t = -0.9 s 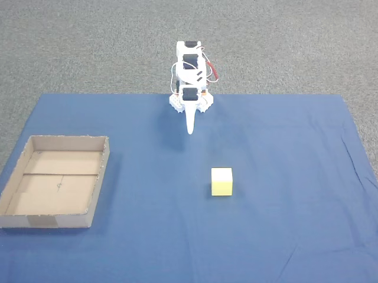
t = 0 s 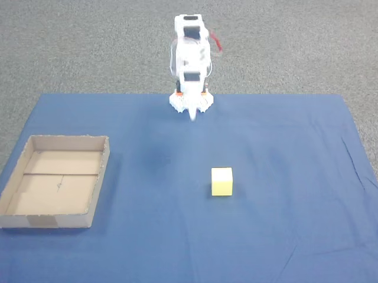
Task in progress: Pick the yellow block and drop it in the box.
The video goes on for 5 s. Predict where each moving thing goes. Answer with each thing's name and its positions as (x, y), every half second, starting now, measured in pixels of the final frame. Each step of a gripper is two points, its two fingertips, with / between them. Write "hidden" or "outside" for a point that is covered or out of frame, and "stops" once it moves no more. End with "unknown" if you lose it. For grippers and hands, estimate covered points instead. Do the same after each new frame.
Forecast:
yellow block: (222, 182) (222, 182) (208, 176) (140, 151) (71, 125) (59, 148) (61, 176) stops
white robot gripper: (193, 120)/(193, 119) (211, 157)/(208, 152) (210, 181)/(207, 175) (134, 153)/(140, 151) (59, 124)/(73, 127) (53, 133)/(66, 135) (110, 118)/(117, 118) (197, 132)/(197, 131) (196, 133)/(196, 132) (193, 134)/(193, 132) (191, 134)/(190, 132)

